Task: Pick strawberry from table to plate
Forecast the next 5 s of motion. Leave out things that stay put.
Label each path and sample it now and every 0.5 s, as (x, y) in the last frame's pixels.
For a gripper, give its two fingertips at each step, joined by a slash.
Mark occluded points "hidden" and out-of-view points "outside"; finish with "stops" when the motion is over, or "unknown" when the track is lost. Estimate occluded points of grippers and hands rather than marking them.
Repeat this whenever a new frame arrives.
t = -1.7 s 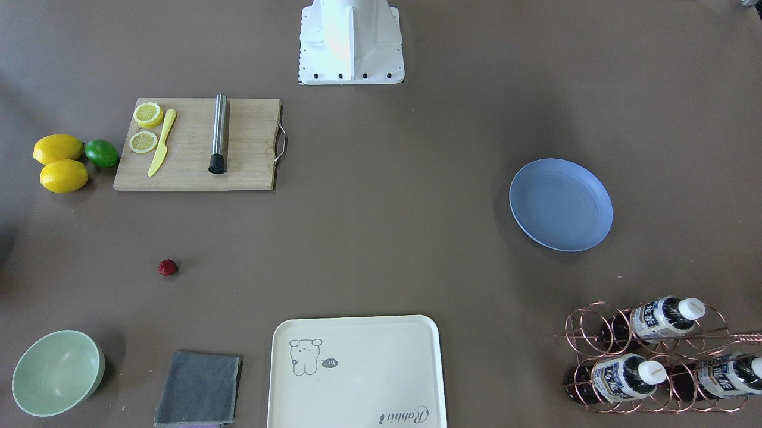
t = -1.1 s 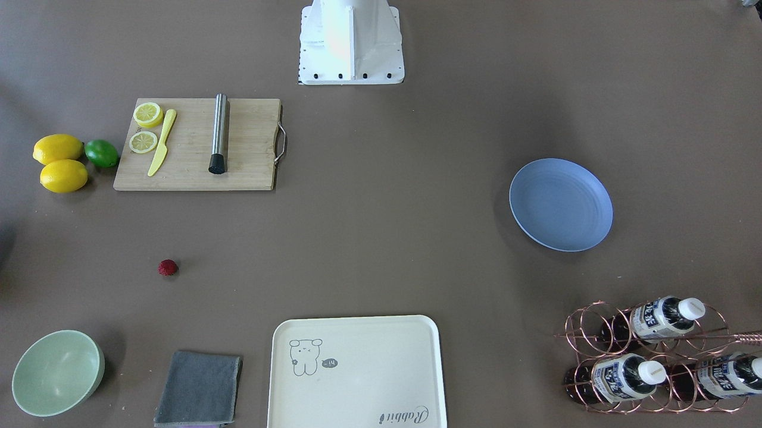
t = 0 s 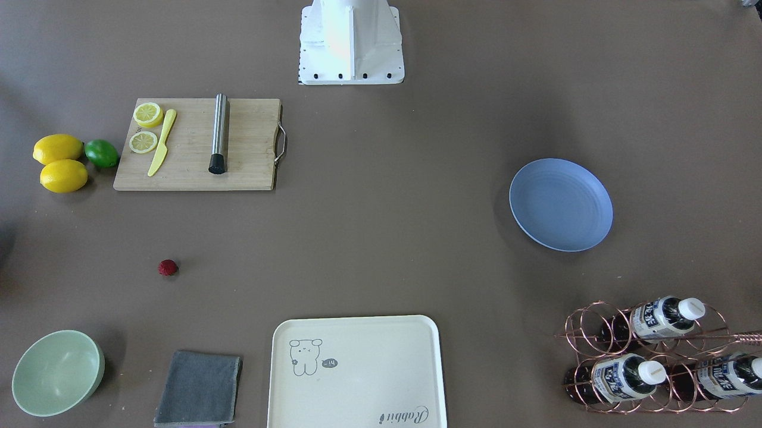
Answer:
robot's left gripper: outside outside outside outside outside outside outside/(720, 199) (705, 219)/(661, 199) (687, 224)/(644, 203) (666, 224)/(627, 210) (646, 225)/(609, 212)

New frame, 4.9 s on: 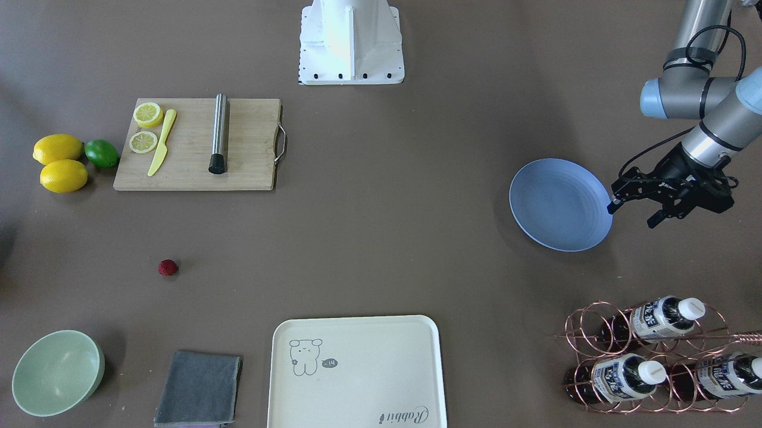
blue plate: (561, 204) (561, 204) (561, 204) (561, 204) (559, 202) (554, 197) (530, 193) (479, 183) (417, 172) (362, 162) (349, 160)
robot's left gripper: (648, 225)/(610, 212) (641, 221)/(605, 208) (634, 216)/(600, 201) (626, 214)/(600, 203) (614, 215)/(595, 207) (600, 210)/(596, 208) (580, 202)/(578, 201) (547, 212)/(545, 211) (493, 194)/(491, 193) (412, 168)/(410, 168) (399, 166)/(397, 165)
robot's right gripper: outside outside outside outside outside outside outside outside (26, 235)/outside (91, 243)/(43, 242) (142, 252)/(95, 250)

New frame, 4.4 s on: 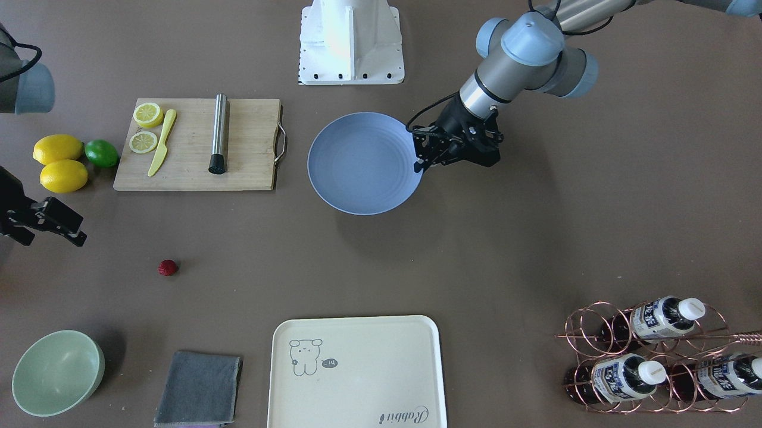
blue plate: (364, 163) (351, 160) (341, 157) stops
red strawberry: (168, 267) (168, 267) (168, 267) (168, 267) (168, 267) (168, 267) (167, 267) (182, 255) (218, 226) (254, 197) (282, 176)
robot's left gripper: (419, 171)/(417, 170) (400, 166)/(398, 165) (389, 161)/(388, 161) (386, 157)/(384, 157) (387, 156)/(385, 156) (388, 156)/(386, 156) (401, 161)/(376, 153) (411, 164)/(376, 153) (462, 200)/(422, 187) (539, 226)/(493, 208) (612, 235)/(562, 219)
robot's right gripper: (81, 241)/(33, 240) (136, 252)/(90, 249) (160, 251)/(114, 249) (171, 257)/(126, 255) (184, 271)/(140, 269) (186, 273)/(143, 272) (179, 274)/(158, 274) (178, 270)/(162, 270) (196, 244)/(180, 245) (248, 209)/(233, 210) (314, 171)/(299, 173)

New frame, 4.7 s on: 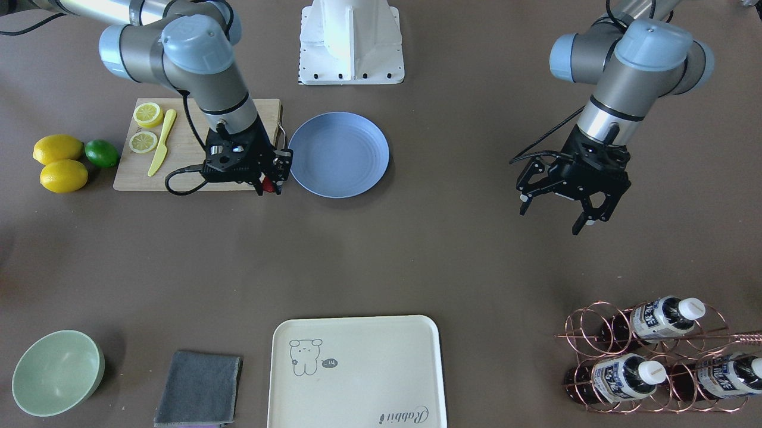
red strawberry: (269, 184) (292, 170) (314, 156) (334, 146) (337, 151) stops
robot's left gripper: (570, 232)/(522, 213) (644, 234)/(592, 219) (691, 214)/(641, 203) (734, 206)/(683, 193) (754, 205)/(702, 193) (756, 204)/(704, 192) outside/(757, 182) outside outside outside outside
robot's right gripper: (277, 193)/(261, 194) (332, 157)/(317, 159) (343, 146)/(329, 148) (342, 153)/(329, 155) (347, 158)/(333, 161) (358, 140)/(320, 147) (320, 135)/(274, 139) (182, 165)/(129, 171) outside outside outside

